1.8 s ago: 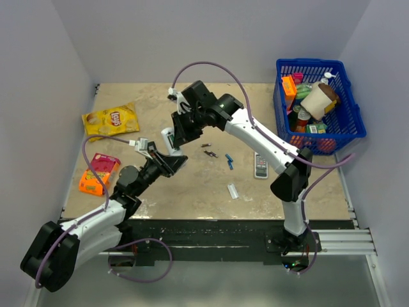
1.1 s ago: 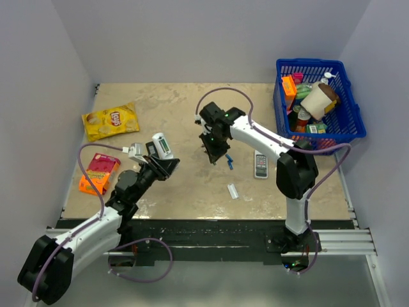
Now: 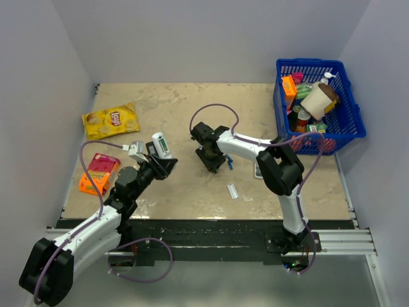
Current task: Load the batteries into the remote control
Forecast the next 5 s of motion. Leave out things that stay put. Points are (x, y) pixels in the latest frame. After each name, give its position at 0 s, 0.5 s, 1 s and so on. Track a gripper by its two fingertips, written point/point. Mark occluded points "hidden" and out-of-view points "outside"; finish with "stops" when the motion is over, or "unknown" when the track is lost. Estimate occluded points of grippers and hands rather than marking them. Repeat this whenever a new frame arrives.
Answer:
white remote control: (164, 150) (164, 150) (164, 150) (164, 150) (165, 149) (169, 150) (176, 152) (181, 152) stops
green battery: (163, 145) (163, 145) (163, 145) (164, 145) (164, 145) (168, 145) (173, 147) (178, 147) stops
robot's left gripper: (173, 159)/(176, 159) (172, 159)/(176, 159) (173, 159)/(176, 159) (173, 159)/(176, 159) (173, 158)/(177, 158) (178, 159)/(181, 159) (187, 161)/(189, 161) (191, 162)/(193, 162) (193, 161)/(195, 161) stops
robot's right gripper: (212, 171)/(217, 167) (215, 175)/(219, 172) (215, 175)/(219, 172) (214, 173)/(217, 171) (215, 172)/(216, 171) (200, 146)/(201, 145) (189, 150)/(190, 150) (187, 154)/(187, 154) (185, 156)/(186, 155) (184, 153)/(185, 153) (183, 150)/(184, 150)

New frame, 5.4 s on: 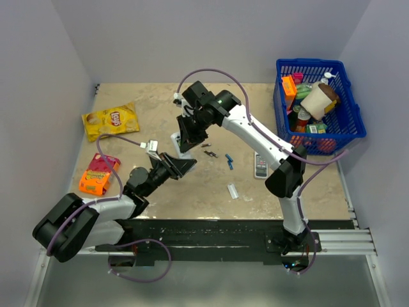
robot's right gripper: (182, 150)/(183, 150) (181, 150)/(184, 149) (180, 148)/(185, 147) (180, 142)/(188, 138) (191, 149)/(194, 130) (185, 151)/(184, 139) (184, 154)/(183, 144) (183, 153)/(182, 144) (181, 151)/(179, 142) (182, 148)/(179, 136) (189, 148)/(187, 141)

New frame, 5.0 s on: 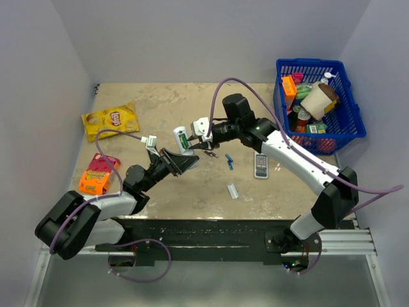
white remote control: (185, 146) (186, 146) (187, 146) (186, 146) (186, 145) (186, 145) (186, 145) (187, 146) (188, 147) (191, 148) (193, 150)
green battery: (183, 141) (183, 141) (184, 141) (184, 140) (184, 140) (183, 140) (184, 140) hidden hidden hidden (192, 147)
green battery: (185, 141) (186, 141) (187, 140) (186, 140) (186, 140) (186, 139) (186, 140) hidden hidden hidden (195, 147)
robot's left gripper: (197, 156)/(198, 156) (197, 156)/(198, 157) (198, 156)/(199, 156) (198, 155)/(199, 156) (198, 155)/(199, 155) (198, 155)/(199, 155) (198, 155)/(199, 156) (198, 155)/(199, 156) (199, 157)/(200, 157) (201, 160)/(202, 160) (203, 163)/(204, 164)

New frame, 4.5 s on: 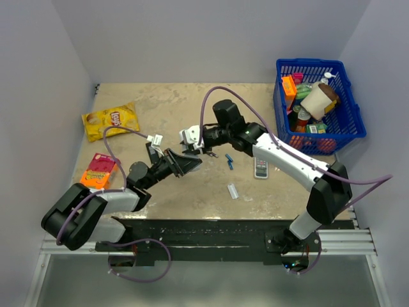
white remote control: (190, 148) (193, 150) (194, 150) (193, 149) (192, 148) (192, 149) (191, 149) (191, 150) (191, 149) (189, 147) (179, 141)
green battery: hidden hidden (192, 146) (190, 144) (190, 143) hidden hidden hidden hidden (187, 142) (177, 137)
green battery: hidden hidden (194, 146) (193, 144) (192, 143) hidden hidden hidden hidden (190, 142) (180, 136)
robot's left gripper: (200, 160)/(201, 160) (203, 163)/(204, 164) (203, 162)/(204, 163) (202, 160)/(203, 160) (202, 159)/(203, 160) (202, 160)/(203, 160) (201, 159)/(202, 160) (200, 160)/(202, 160) (200, 159)/(202, 159) (200, 158)/(202, 160) (190, 151)/(192, 153)
robot's right gripper: (183, 151)/(181, 144) (181, 146)/(180, 138) (182, 143)/(180, 134) (189, 135)/(188, 123) (192, 149)/(191, 143) (189, 150)/(188, 145) (188, 149)/(187, 145) (186, 146)/(186, 143) (185, 145)/(185, 138) (195, 128)/(202, 113) (212, 148)/(223, 141)

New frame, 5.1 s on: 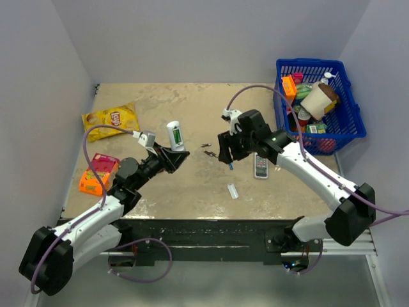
white remote control: (177, 140) (175, 146) (178, 147) (184, 149) (188, 151) (189, 151) (190, 152) (189, 149) (186, 146) (176, 142) (168, 144)
green battery: (176, 136) (174, 143) (177, 144) (184, 146) (187, 148) (188, 149) (189, 150) (188, 147) (185, 143) (175, 139) (167, 142)
green battery: (178, 136) (177, 142) (179, 143) (186, 146) (190, 148) (191, 149) (192, 150) (190, 147) (187, 143) (178, 138) (170, 141)
robot's left gripper: (185, 150)/(188, 151) (182, 157)/(185, 158) (184, 157)/(187, 159) (193, 161)/(195, 164) (196, 160)/(198, 164) (197, 162)/(198, 165) (198, 163)/(199, 167) (197, 159)/(199, 163) (198, 158)/(199, 162) (185, 151)/(188, 153) (173, 155)/(177, 155)
robot's right gripper: (220, 159)/(231, 153) (229, 186)/(240, 182) (228, 186)/(237, 183) (192, 146)/(200, 137) (186, 150)/(189, 142) (186, 146)/(188, 139) (187, 148)/(187, 142) (187, 155)/(188, 148) (186, 153)/(186, 150) (194, 159)/(201, 151) (226, 173)/(240, 168)

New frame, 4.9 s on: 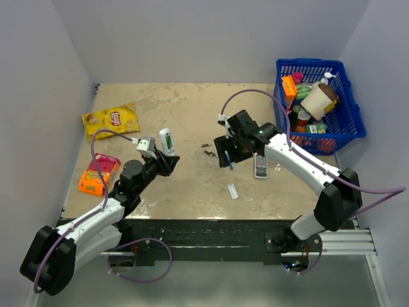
white remote control: (168, 145) (167, 144) (166, 143) (167, 144) (172, 143) (176, 139) (176, 138) stops
green battery: (167, 142) (166, 141) (166, 141) (167, 141) (171, 140) (176, 136) (176, 135) hidden hidden hidden hidden
green battery: (170, 141) (168, 140) (168, 140) (169, 141) (173, 140) (178, 136) (178, 135) hidden hidden hidden hidden
white battery cover: (233, 191) (233, 191) (233, 191) (232, 190) (212, 156) (193, 132) (182, 129) (177, 132) stops
robot's left gripper: (174, 155)/(178, 156) (172, 154)/(177, 154) (172, 154)/(176, 154) (172, 154)/(177, 154) (179, 154)/(183, 155) (185, 149)/(188, 151) (186, 148)/(189, 149) stops
robot's right gripper: (221, 165)/(235, 160) (225, 186)/(236, 182) (226, 187)/(234, 184) (230, 186)/(232, 185) (209, 141)/(210, 141) (192, 121)/(193, 120) (180, 115)/(182, 114) (173, 124)/(175, 123) (176, 127)/(178, 126) stops

